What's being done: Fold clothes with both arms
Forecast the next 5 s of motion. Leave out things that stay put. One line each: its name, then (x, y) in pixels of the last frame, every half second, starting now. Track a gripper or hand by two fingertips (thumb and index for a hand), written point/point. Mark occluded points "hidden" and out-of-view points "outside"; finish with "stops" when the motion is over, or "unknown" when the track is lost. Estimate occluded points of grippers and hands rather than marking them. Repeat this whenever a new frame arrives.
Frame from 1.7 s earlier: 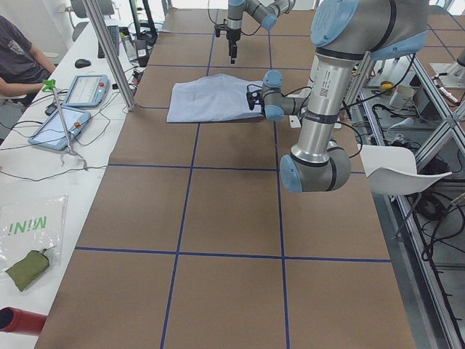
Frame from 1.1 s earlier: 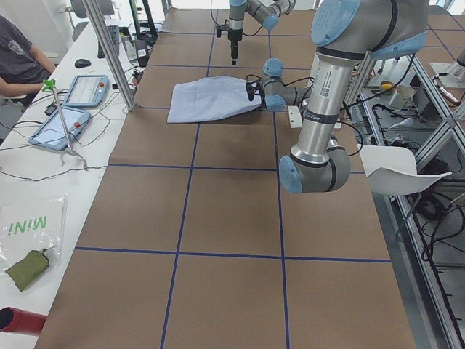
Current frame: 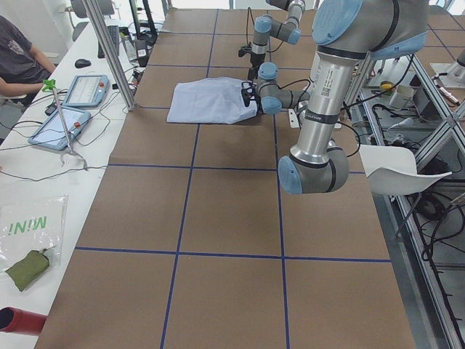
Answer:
robot's right gripper: (251, 86)/(257, 80) (252, 90)/(259, 83) (259, 91)/(265, 83) (258, 90)/(265, 82) (257, 92)/(264, 83) (259, 93)/(265, 84) (261, 95)/(267, 87) stops

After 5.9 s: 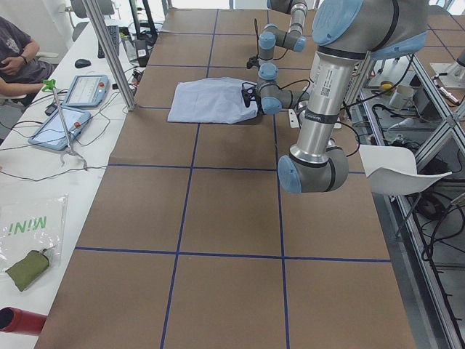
light blue shirt: (214, 100) (219, 100) (223, 100) (230, 101) (238, 103) (245, 104) (249, 105) (250, 107) (246, 109) stops
hand on the right: (3, 62)/(1, 69) (2, 62)/(0, 70) (1, 62)/(0, 70) (1, 62)/(0, 71) (1, 62)/(0, 71) (1, 63)/(0, 72) (1, 64)/(1, 73) (2, 66)/(2, 75) (4, 69)/(4, 76) (5, 74)/(4, 81) (4, 82)/(3, 87)
robot's left gripper: (259, 113)/(259, 113) (260, 111)/(259, 111) (264, 100)/(264, 100) (279, 93)/(279, 93) (289, 88)/(289, 88) (294, 85)/(294, 85) (298, 79)/(297, 79) (288, 84)/(288, 84) (271, 87)/(271, 87) (254, 96)/(254, 96) (246, 103)/(246, 103)
robot's right gripper: (264, 93)/(264, 92) (264, 91)/(264, 90) (266, 85)/(267, 85) (278, 76)/(279, 76) (282, 72)/(282, 71) (286, 67)/(286, 66) (285, 63)/(285, 63) (270, 64)/(270, 64) (257, 68)/(257, 68) (246, 73)/(246, 72) (238, 81)/(238, 81)

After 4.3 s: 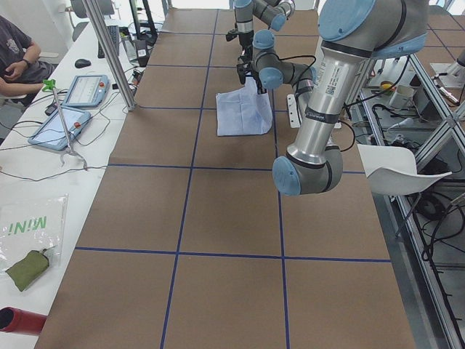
hand on the right: (6, 71)/(5, 77) (4, 78)/(4, 84) (4, 82)/(3, 88) (4, 84)/(4, 89) (3, 84)/(4, 89) (3, 84)/(5, 89) (11, 84)/(13, 91) (19, 84)/(21, 92) (27, 84)/(30, 90) (36, 83)/(39, 88) outside
robot's left gripper: (260, 93)/(260, 93) (250, 99)/(250, 99) (241, 107)/(241, 107) (233, 114)/(233, 114) (229, 117)/(229, 117) (228, 118)/(228, 118) (228, 119)/(227, 117) (220, 123)/(215, 110) (212, 126)/(208, 111) stops
robot's right gripper: (251, 70)/(251, 69) (242, 77)/(242, 77) (233, 85)/(233, 85) (226, 88)/(227, 88) (225, 89)/(225, 89) (223, 89)/(224, 89) (221, 89)/(223, 87) (214, 85)/(221, 79) (224, 98)/(228, 90) (217, 104)/(218, 94) (204, 102)/(204, 92)

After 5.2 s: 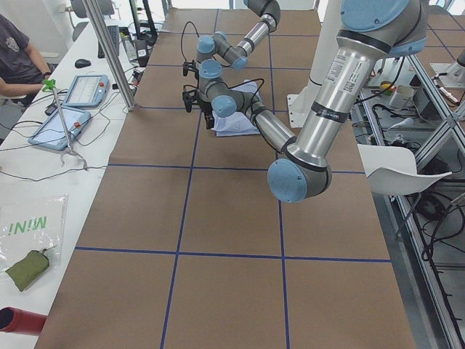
robot's left gripper: (208, 128)/(204, 113) (195, 131)/(193, 115) (168, 154)/(174, 137) (165, 196)/(175, 177) (166, 215)/(175, 193) (177, 239)/(184, 216) (183, 250)/(189, 226) (193, 255)/(199, 230) (203, 257)/(208, 231) stops
robot's right gripper: (200, 100)/(200, 90) (185, 79)/(186, 70) (182, 37)/(181, 28) (196, 9)/(194, 2) (214, 8)/(212, 1) (222, 10)/(221, 3) (224, 10)/(224, 4) (224, 11)/(225, 5) (224, 11)/(225, 5) (223, 7)/(225, 2) (227, 5)/(231, 0)

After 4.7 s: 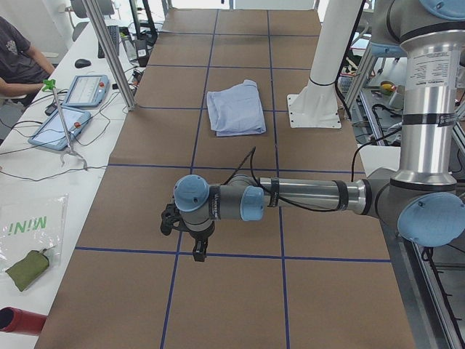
robot's right gripper: (223, 5)/(226, 0) (230, 6)/(233, 1) (232, 9)/(235, 4) stops

